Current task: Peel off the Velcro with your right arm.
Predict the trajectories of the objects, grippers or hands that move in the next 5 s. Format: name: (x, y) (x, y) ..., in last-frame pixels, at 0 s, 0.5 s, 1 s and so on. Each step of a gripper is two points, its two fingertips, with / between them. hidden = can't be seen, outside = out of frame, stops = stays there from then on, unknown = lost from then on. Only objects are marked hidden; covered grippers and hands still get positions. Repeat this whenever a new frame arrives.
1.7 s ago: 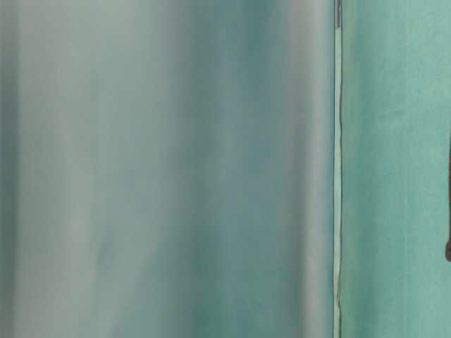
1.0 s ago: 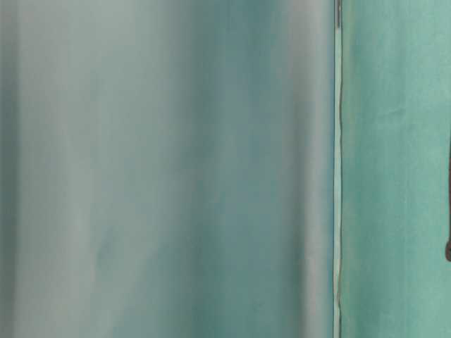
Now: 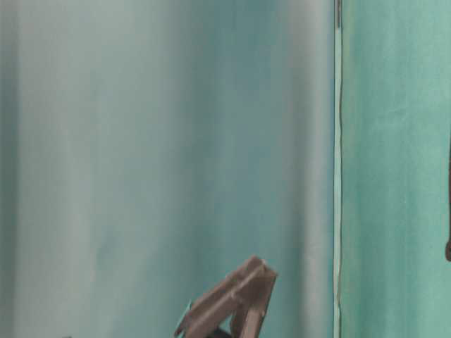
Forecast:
black Velcro strap: (450, 184) (450, 184) (450, 184) (450, 184) (448, 182) (434, 171) (304, 185) (186, 199) (152, 202) (148, 203) (149, 203)
left gripper: (272, 270)/(256, 258) (339, 238)/(312, 231) (406, 205)/(368, 204) (450, 191)/(430, 190) (450, 180)/(445, 181) (444, 180)/(442, 177) (317, 196)/(310, 193) (194, 205)/(198, 206) (155, 204)/(168, 208) (148, 203)/(163, 207) (150, 204)/(165, 207)
right gripper: outside outside outside outside outside outside outside (113, 38)/(143, 23) (112, 71)/(147, 59) (111, 108)/(150, 101) (110, 112)/(146, 106)

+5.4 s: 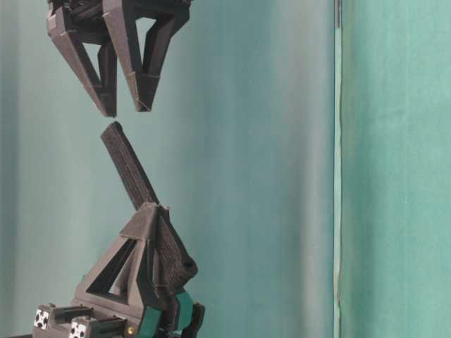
black Velcro strap: (149, 204) (152, 204) (154, 204) (156, 205) (157, 205) (158, 206) (159, 207) (159, 207) (161, 208) (163, 209) (165, 210)
left gripper: (151, 204)/(166, 208) (153, 205)/(168, 208) (156, 205)/(170, 209) (158, 205)/(171, 209) (159, 206)/(173, 210) (160, 206)/(174, 210) (161, 206)/(174, 211) (162, 206)/(175, 211) (164, 207)/(177, 211) (168, 208)/(180, 212) (170, 208)/(183, 213)
right gripper: (110, 115)/(144, 111) (114, 118)/(148, 113) (119, 120)/(152, 115) (122, 122)/(153, 117) (125, 124)/(151, 118) (128, 126)/(149, 119) (135, 130)/(153, 125) (143, 134)/(157, 130) (145, 135)/(156, 133) (140, 132)/(150, 131) (139, 133)/(151, 131)

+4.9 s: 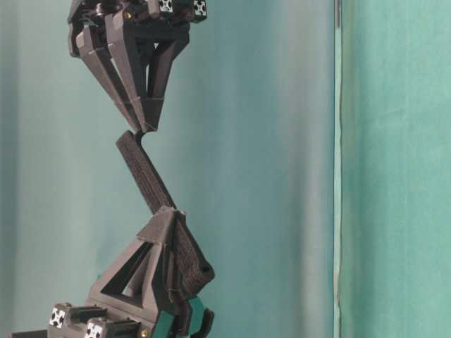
right gripper: (140, 132)/(150, 131) (136, 134)/(157, 130) (134, 140)/(155, 137) (136, 145)/(150, 146) (141, 144)/(150, 146) (151, 133)/(159, 133) (140, 110)/(156, 108) (132, 123)/(160, 119) (137, 128)/(166, 123) stops

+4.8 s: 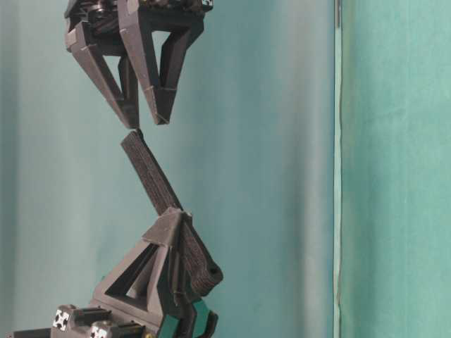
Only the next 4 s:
black Velcro strap: (171, 211) (171, 211) (175, 213) (179, 214) (180, 214) (182, 213) (183, 211) (188, 215) (192, 217)
right gripper: (133, 128)/(162, 124) (136, 131)/(165, 126) (137, 135)/(156, 132) (137, 139)/(146, 138) (156, 158)/(164, 157) (180, 181)/(188, 180) (203, 204)/(211, 203) (224, 225)/(233, 224) (236, 237)/(245, 236)

